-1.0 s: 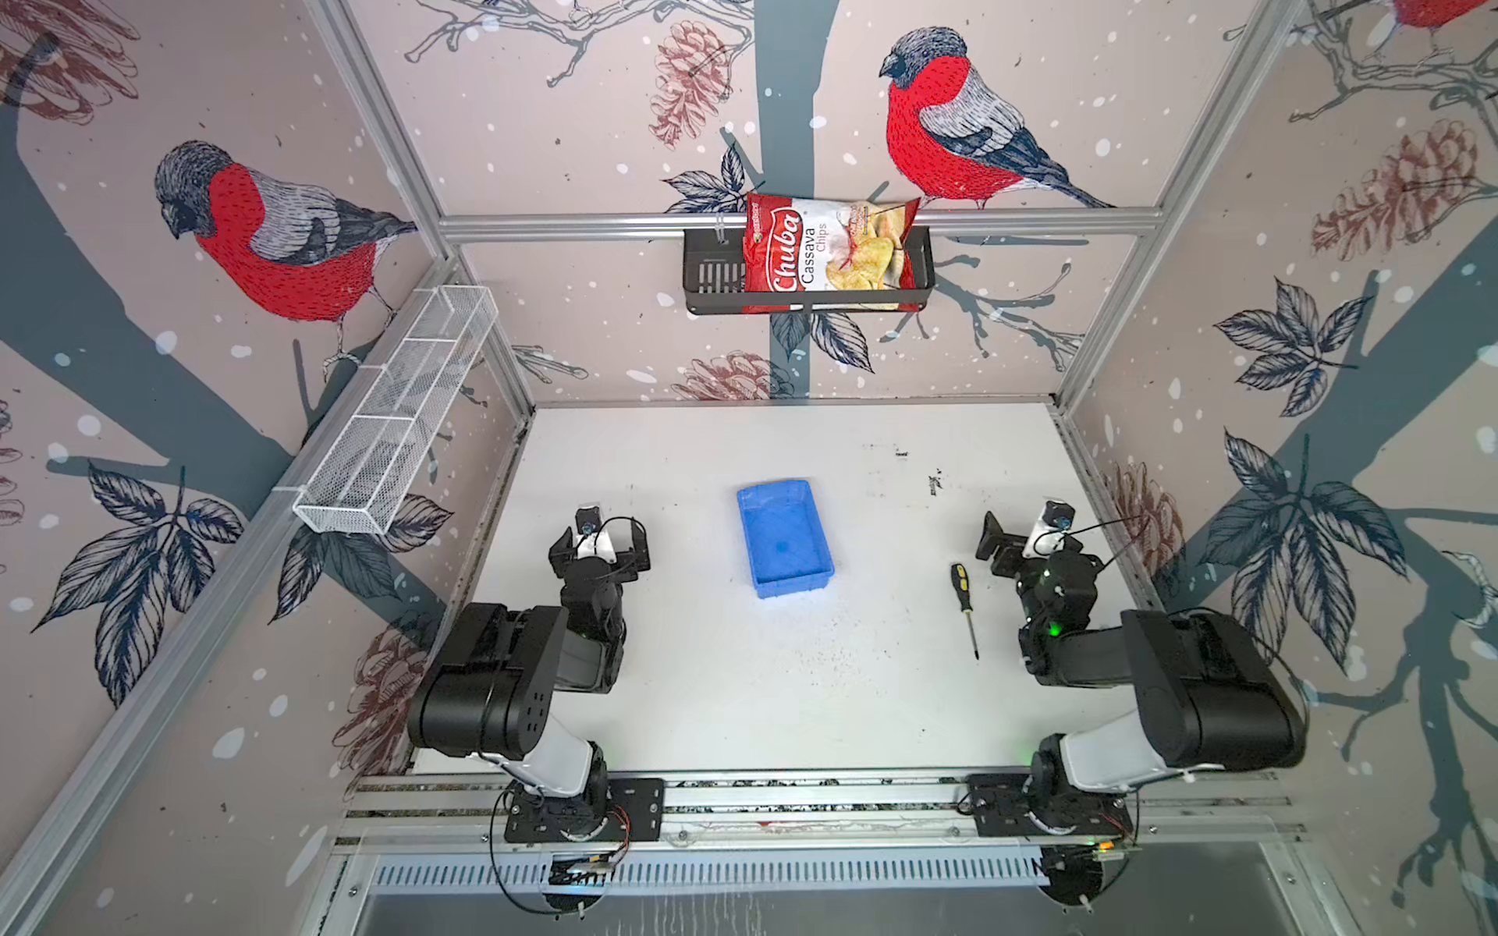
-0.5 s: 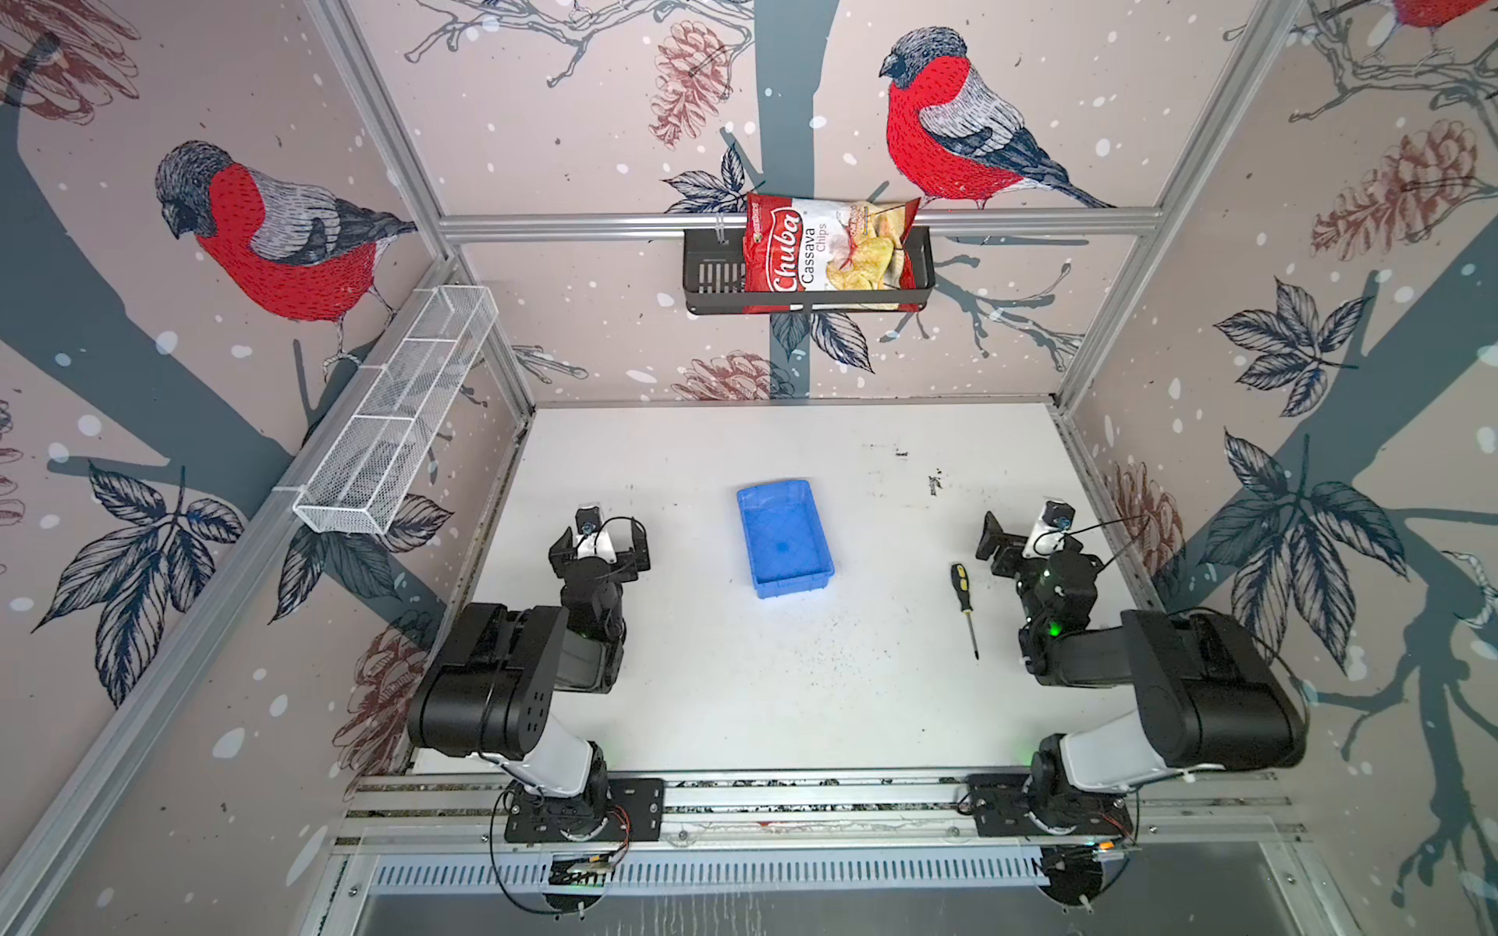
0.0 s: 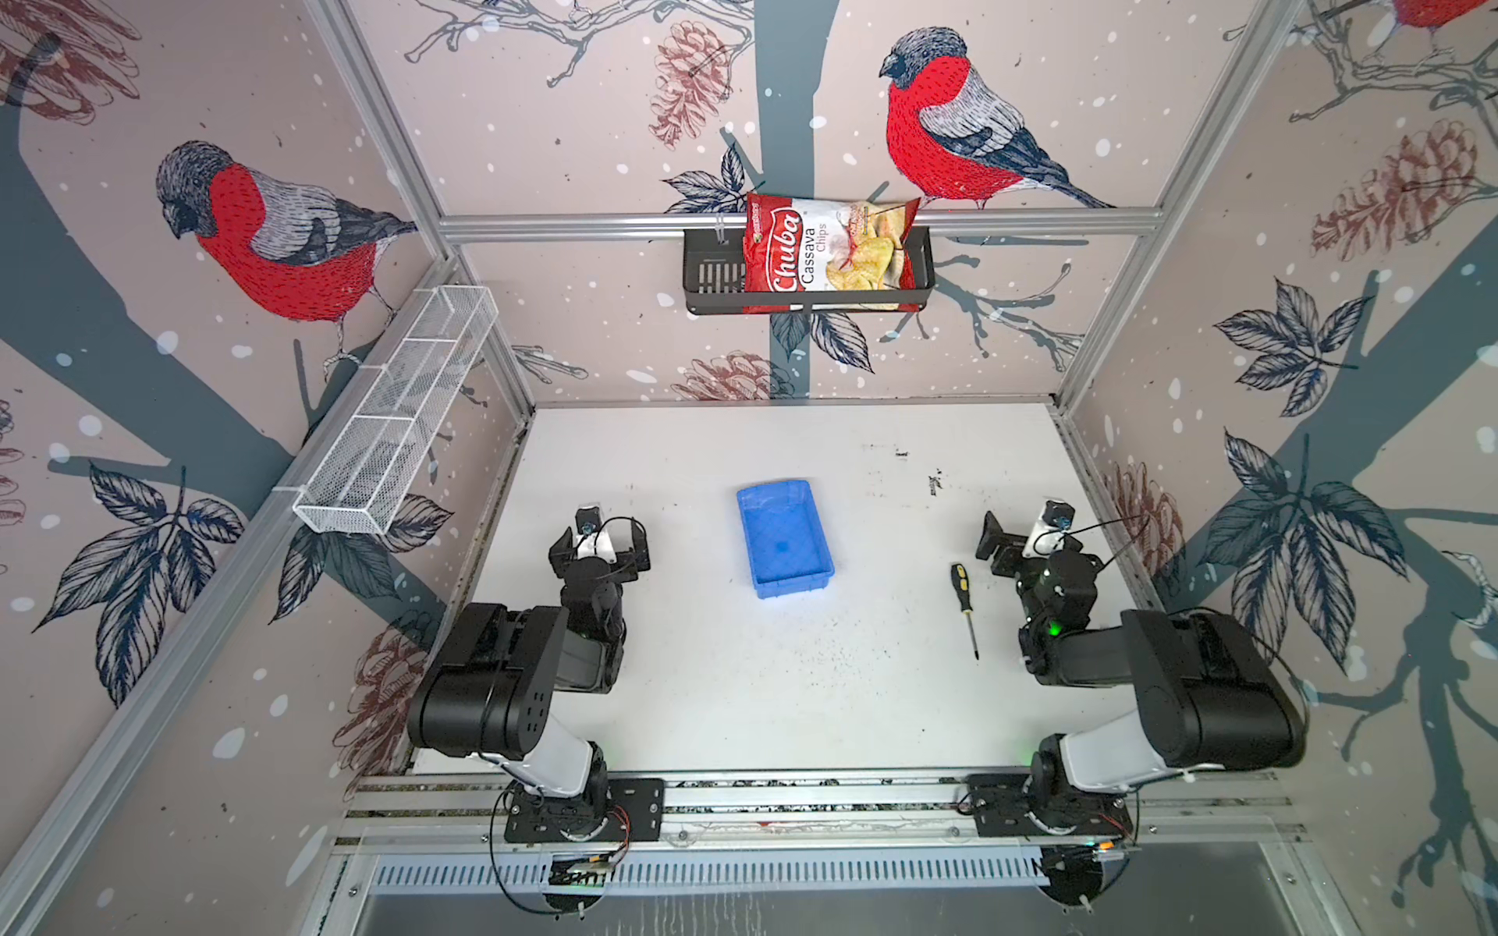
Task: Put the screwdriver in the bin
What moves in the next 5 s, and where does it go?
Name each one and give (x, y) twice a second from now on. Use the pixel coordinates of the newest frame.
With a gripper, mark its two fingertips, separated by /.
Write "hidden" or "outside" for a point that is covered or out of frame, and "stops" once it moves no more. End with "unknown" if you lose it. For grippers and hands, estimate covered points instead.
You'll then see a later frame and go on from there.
black and yellow screwdriver: (964, 606) (964, 606) (964, 606) (964, 606) (964, 606) (964, 606) (964, 606) (964, 606) (955, 590) (925, 555) (876, 530)
robot's left gripper: (571, 530)/(631, 521) (586, 518)/(646, 515) (628, 497)/(689, 511) (716, 491)/(762, 532) (793, 527)/(817, 585) (805, 541)/(826, 599) (807, 542)/(828, 599) (806, 544)/(827, 601) (803, 539)/(828, 594) (792, 523)/(823, 576) (751, 522)/(789, 575)
robot's right gripper: (988, 515)/(1046, 524) (983, 511)/(1042, 518) (978, 496)/(1041, 504) (937, 491)/(996, 495) (926, 531)/(983, 538) (933, 556)/(984, 562) (950, 571)/(977, 574) (952, 574)/(969, 576) (951, 560)/(965, 561) (911, 511)/(925, 511) (859, 491)/(872, 490)

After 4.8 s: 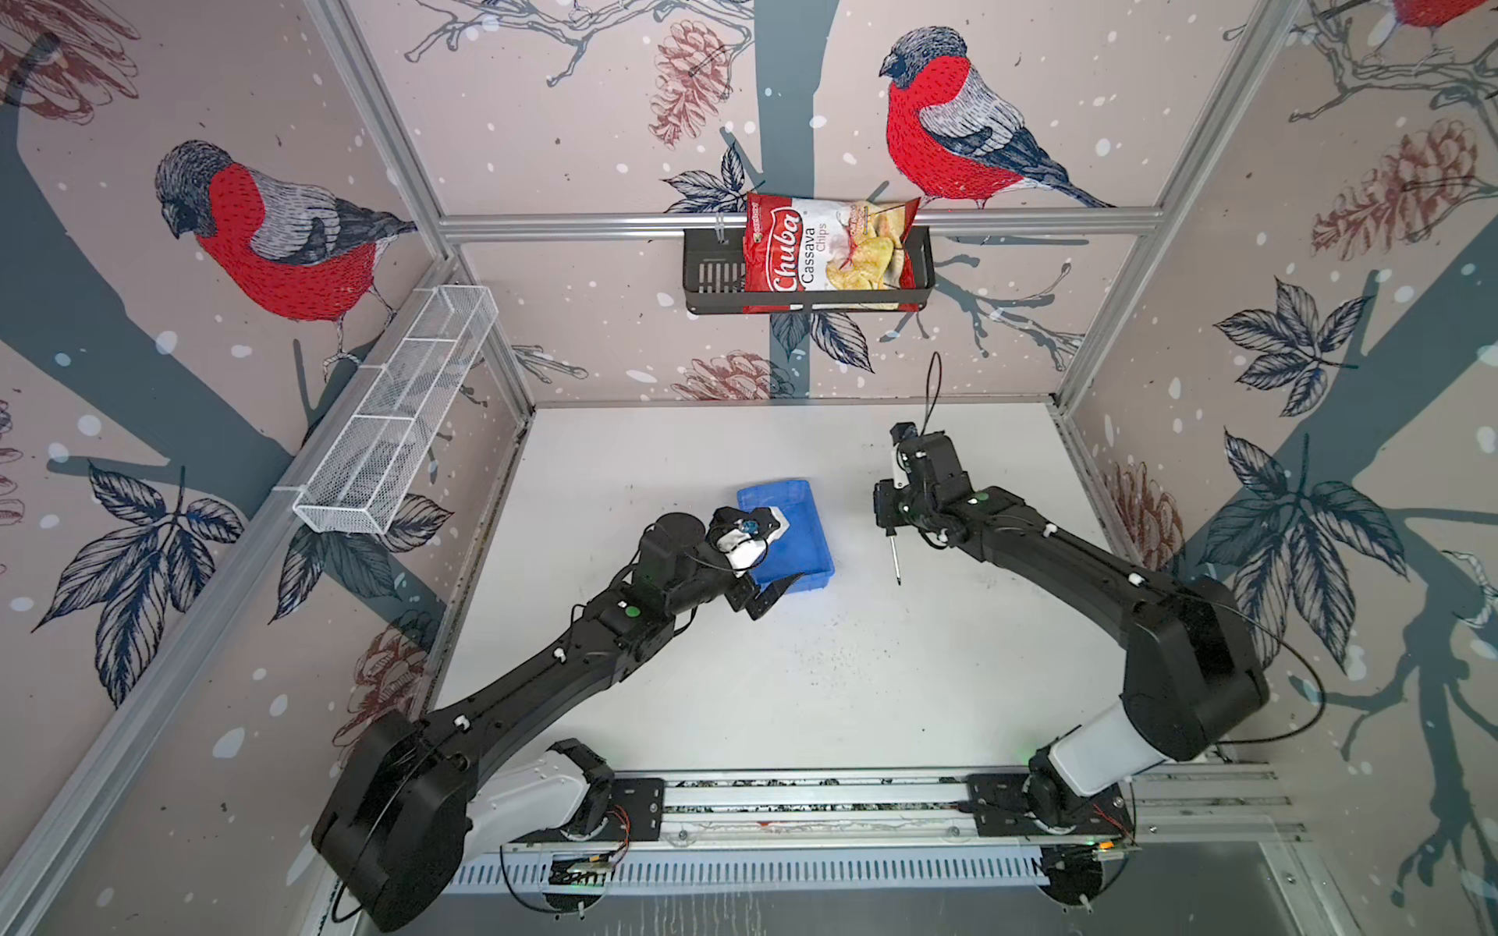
black and yellow screwdriver: (892, 534) (844, 522) (809, 519) (795, 530) stops
robot's left gripper: (764, 519)/(800, 573) (732, 522)/(774, 574) (705, 527)/(753, 572) (703, 533)/(749, 580) (704, 534)/(749, 581) (704, 534)/(750, 581) (707, 532)/(754, 577) (694, 521)/(746, 555) (657, 513)/(714, 535) (587, 541)/(649, 541) (577, 538)/(639, 534)
robot's right gripper: (875, 495)/(888, 494) (824, 485)/(837, 482) (778, 484)/(791, 479) (770, 503)/(781, 496) (767, 524)/(777, 517) (765, 529)/(778, 521) (759, 507)/(791, 488) (809, 467)/(856, 451) (910, 465)/(966, 467) (994, 520)/(1056, 536) (996, 521)/(1057, 536)

